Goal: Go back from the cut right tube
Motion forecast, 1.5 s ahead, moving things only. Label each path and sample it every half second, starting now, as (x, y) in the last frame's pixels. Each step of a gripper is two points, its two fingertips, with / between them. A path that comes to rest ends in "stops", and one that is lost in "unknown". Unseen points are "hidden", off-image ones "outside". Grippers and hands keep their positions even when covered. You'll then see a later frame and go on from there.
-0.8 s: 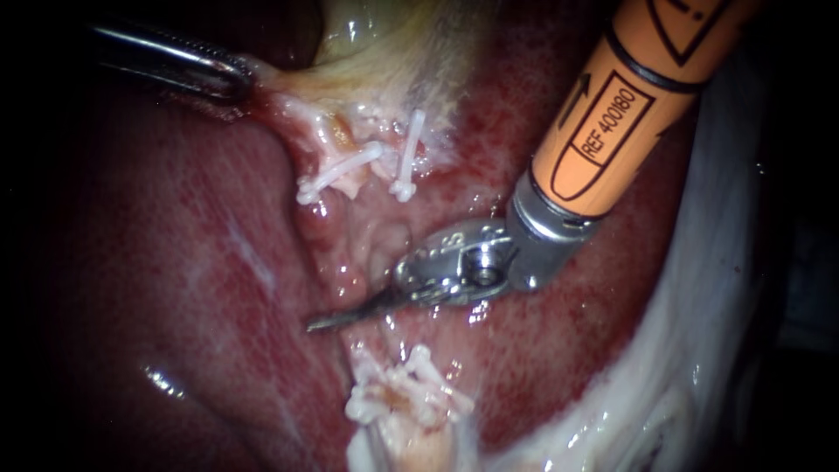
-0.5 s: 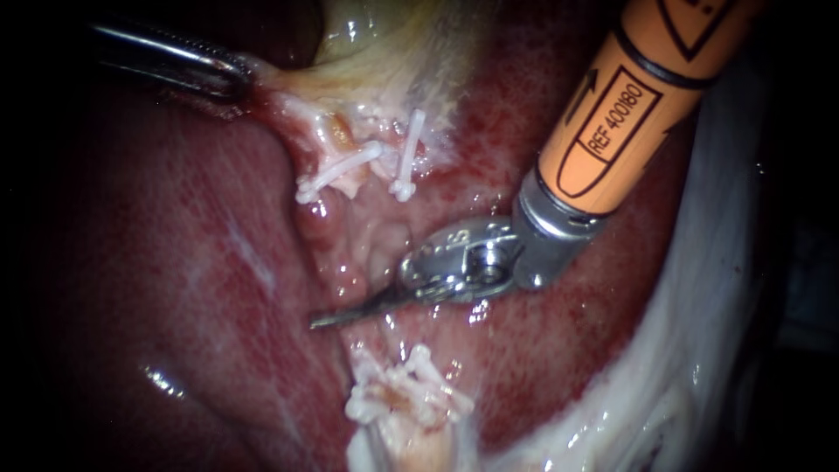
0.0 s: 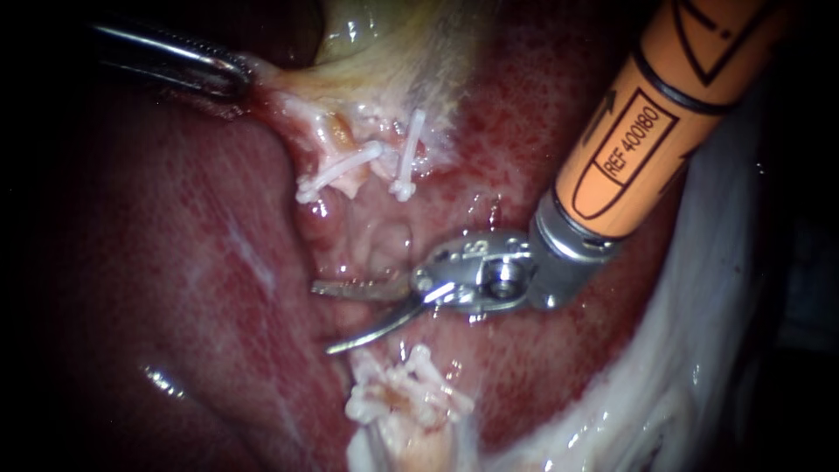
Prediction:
gallbladder with clipped tube stumps: (376, 81) (376, 81) (379, 83) (396, 87)
left gripper (grasping forceps): (265, 71)/(244, 113) (265, 71)/(244, 113) (269, 76)/(247, 116) (303, 106)/(281, 144)
right gripper (curved scissors): (312, 287)/(326, 351) (448, 254)/(457, 330) (527, 227)/(534, 308) (544, 218)/(550, 299)

